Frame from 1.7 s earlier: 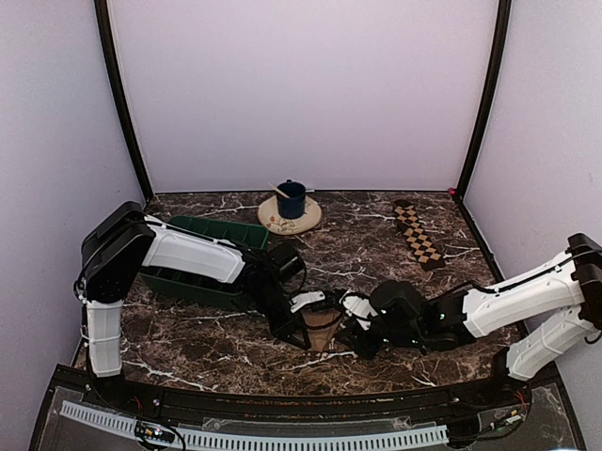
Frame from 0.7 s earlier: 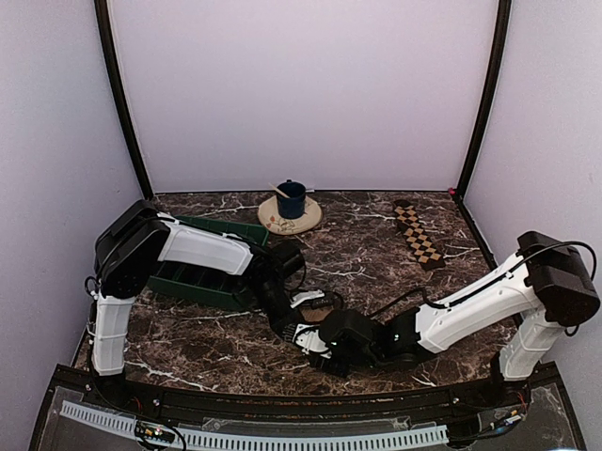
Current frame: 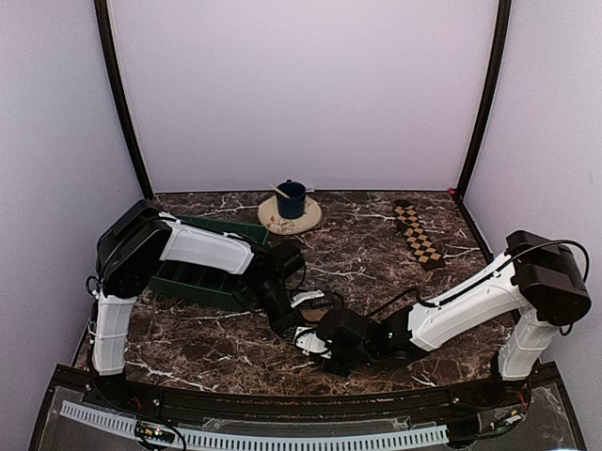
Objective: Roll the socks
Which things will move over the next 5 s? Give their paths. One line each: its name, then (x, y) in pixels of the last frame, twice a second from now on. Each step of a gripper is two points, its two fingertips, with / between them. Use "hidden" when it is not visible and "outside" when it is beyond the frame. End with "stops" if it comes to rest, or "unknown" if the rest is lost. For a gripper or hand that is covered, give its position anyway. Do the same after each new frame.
tan ribbed sock: (320, 330) (321, 330) (321, 332) (321, 334) (323, 334) (334, 333) (341, 335) (342, 335) (345, 335) (346, 335) (350, 338)
robot's left gripper: (305, 347)/(306, 347) (304, 345)/(304, 346) (300, 336)/(303, 342) (293, 318)/(298, 325) (295, 310)/(300, 318) (304, 320)/(308, 330) (313, 332)/(314, 345) (318, 348)/(318, 357) (322, 343)/(321, 355) (323, 342)/(322, 355) (328, 343)/(327, 356)
robot's right gripper: (312, 354)/(316, 342) (312, 346)/(313, 344) (311, 345)/(311, 345) (315, 348)/(315, 348) (324, 349)/(325, 349) (335, 350)/(335, 350) (339, 353)/(339, 353) (340, 353)/(340, 353) (340, 355)/(340, 355) stops

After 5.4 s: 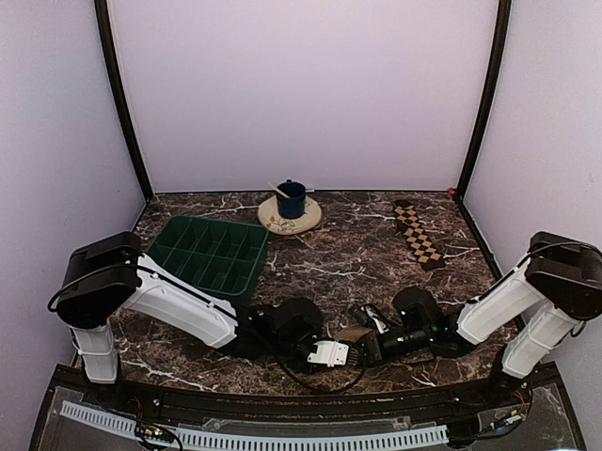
tan ribbed sock: (352, 340) (349, 331) (341, 320) (339, 325) (340, 330) (340, 335) stops
robot's left gripper: (334, 351)/(333, 353) (330, 346)/(330, 348) (317, 335)/(318, 337) (319, 340)/(320, 342) (323, 348)/(324, 350) stops
robot's right gripper: (342, 359)/(344, 359) (346, 345)/(354, 344) (354, 328)/(365, 327) (372, 322)/(385, 320) (380, 325)/(394, 321) (363, 348)/(377, 337) (345, 356)/(356, 339) (338, 362)/(349, 339) (338, 355)/(348, 333) (337, 354)/(343, 340) (339, 350)/(340, 348)

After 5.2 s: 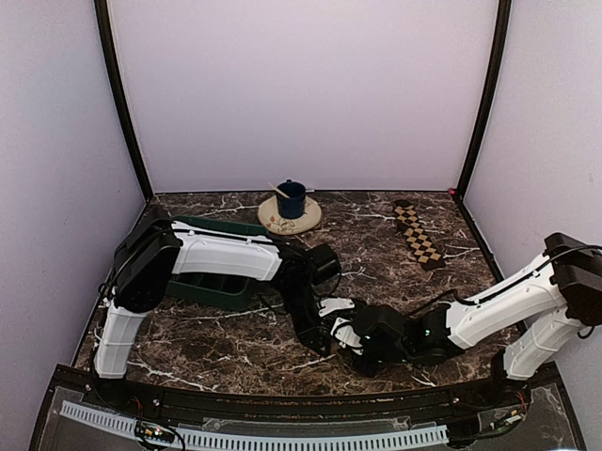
tan ribbed sock: (340, 338) (338, 338) (340, 336) (345, 333) (346, 335) (346, 336) (348, 337) (351, 337) (355, 338) (352, 335) (340, 324)
robot's left gripper: (322, 347)/(325, 354) (316, 332)/(321, 339) (310, 321)/(316, 329) (318, 326)/(322, 338) (327, 325)/(329, 343) (331, 333)/(330, 351) (334, 342)/(332, 359) (337, 336)/(334, 353) (340, 348)/(339, 350) (337, 345)/(337, 347) (317, 335)/(317, 337)
robot's right gripper: (340, 350)/(341, 349) (339, 347)/(340, 346) (340, 348)/(341, 347) (346, 346)/(347, 345) (347, 350)/(348, 349) (346, 352)/(347, 352) (346, 354)/(347, 353) (346, 355)/(347, 355) (345, 356)/(346, 356) (346, 348)/(356, 345) (359, 335)/(371, 331)

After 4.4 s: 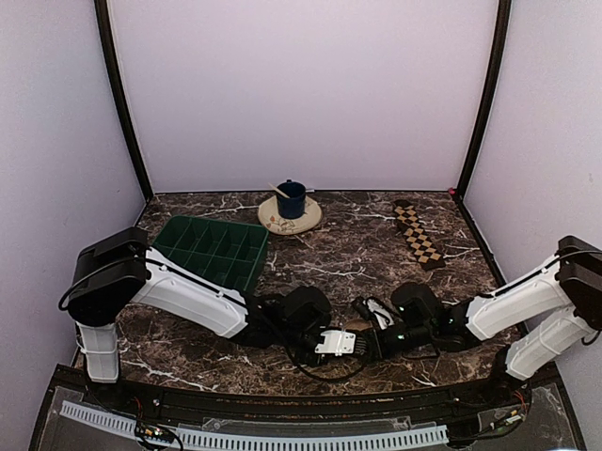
tan ribbed sock: (354, 336) (341, 323) (339, 331) (341, 335) (341, 336) (341, 337) (341, 337) (341, 337) (340, 336) (352, 334) (352, 334)
robot's left gripper: (338, 347)/(338, 349) (319, 335)/(319, 337) (316, 338)/(317, 340) (323, 348)/(324, 349) (323, 351)/(324, 352) (324, 351)/(324, 352) (324, 351)/(324, 352) (320, 343)/(323, 350) (310, 320)/(315, 329) (323, 320)/(327, 336) (333, 319)/(334, 339)
robot's right gripper: (344, 351)/(353, 348) (357, 335)/(369, 332) (368, 330)/(381, 326) (362, 342)/(375, 334) (349, 358)/(360, 345) (338, 360)/(347, 344) (335, 352)/(337, 348) (337, 351)/(338, 350) (348, 347)/(349, 346) (355, 341)/(355, 341) (356, 343)/(357, 342)

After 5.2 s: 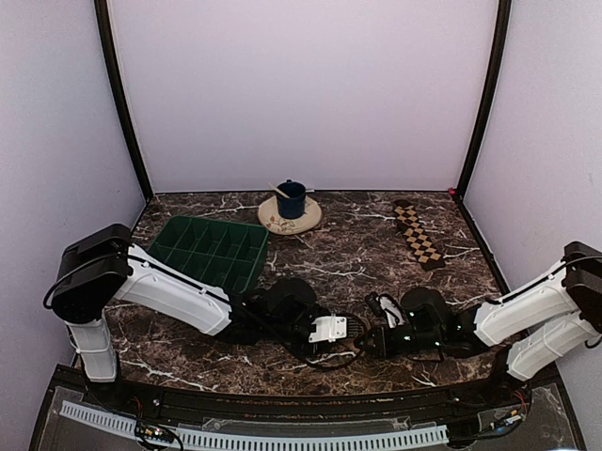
tan ribbed sock: (352, 334) (353, 333) (352, 333) (353, 334) (354, 334) (352, 333) (348, 334) (352, 341) (352, 349) (350, 356) (350, 357)
robot's left gripper: (337, 324)/(336, 345) (339, 327)/(337, 347) (340, 330)/(337, 350) (345, 329)/(343, 344) (343, 337)/(342, 341) (336, 336)/(335, 339) (329, 340)/(329, 344) (337, 355)/(337, 358) (332, 358)/(332, 361) (330, 364)/(330, 366) (330, 365)/(330, 367)
robot's right gripper: (356, 344)/(356, 343) (356, 345)/(357, 345) (356, 346)/(356, 346) (356, 347)/(356, 347) (357, 347)/(357, 347) (358, 341)/(368, 340) (368, 335)/(379, 333) (376, 340)/(389, 336) (378, 344)/(391, 339) (377, 359)/(390, 351) (357, 377)/(372, 363)

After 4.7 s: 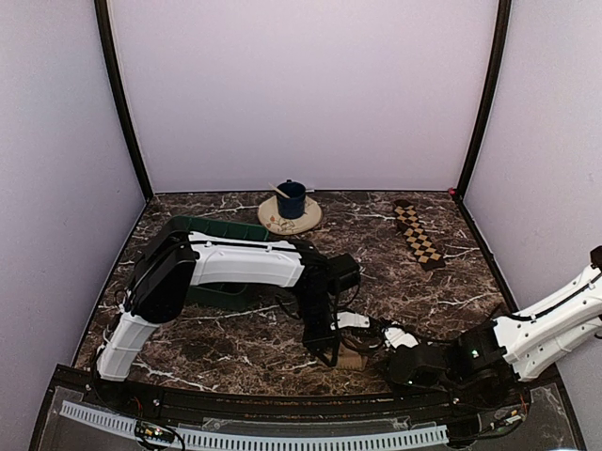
tan ribbed sock: (350, 357) (349, 357) (349, 357) (348, 356) hidden hidden hidden hidden (334, 350) (331, 347) (335, 342)
robot's left gripper: (330, 365)/(330, 367) (330, 365)/(330, 367) (330, 365)/(330, 367) (330, 364)/(330, 366) (330, 364)/(330, 366) (330, 364)/(330, 366) (328, 357)/(328, 364) (321, 346)/(323, 355) (311, 338)/(314, 347) (294, 318)/(299, 328) (296, 305)/(302, 318)
robot's right gripper: (375, 366)/(388, 357) (351, 379)/(368, 363) (343, 375)/(359, 356) (342, 379)/(354, 358) (345, 374)/(354, 353) (347, 371)/(352, 358) (348, 367)/(349, 364) (344, 364)/(345, 362) (342, 362)/(343, 359) (342, 360)/(344, 358) (346, 356)/(347, 354)

